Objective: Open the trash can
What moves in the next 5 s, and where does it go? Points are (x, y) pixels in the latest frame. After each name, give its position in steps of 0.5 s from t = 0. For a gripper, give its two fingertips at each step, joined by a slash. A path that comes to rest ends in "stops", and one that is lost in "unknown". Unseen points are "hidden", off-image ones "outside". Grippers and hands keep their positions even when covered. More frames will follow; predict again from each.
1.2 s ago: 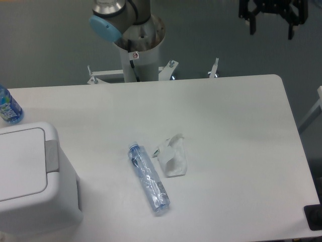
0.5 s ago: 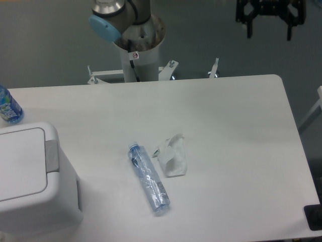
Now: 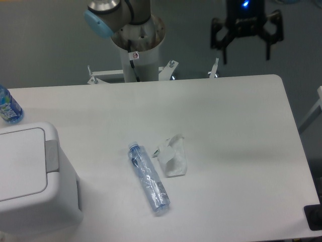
gripper: (268, 57)/(229, 62) (223, 92)/(184, 100) (168, 125)/(129, 130) (121, 142)/(78, 143) (101, 151)/(59, 150) (99, 152)/(58, 151) (98, 154)/(57, 153) (96, 155)/(55, 154) stops

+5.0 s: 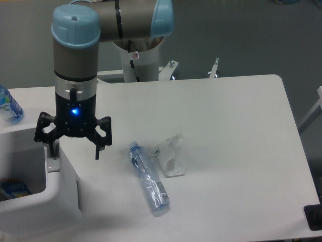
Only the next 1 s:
gripper: (96, 157)/(55, 156) (96, 156)/(54, 154) (161, 139)/(121, 147)

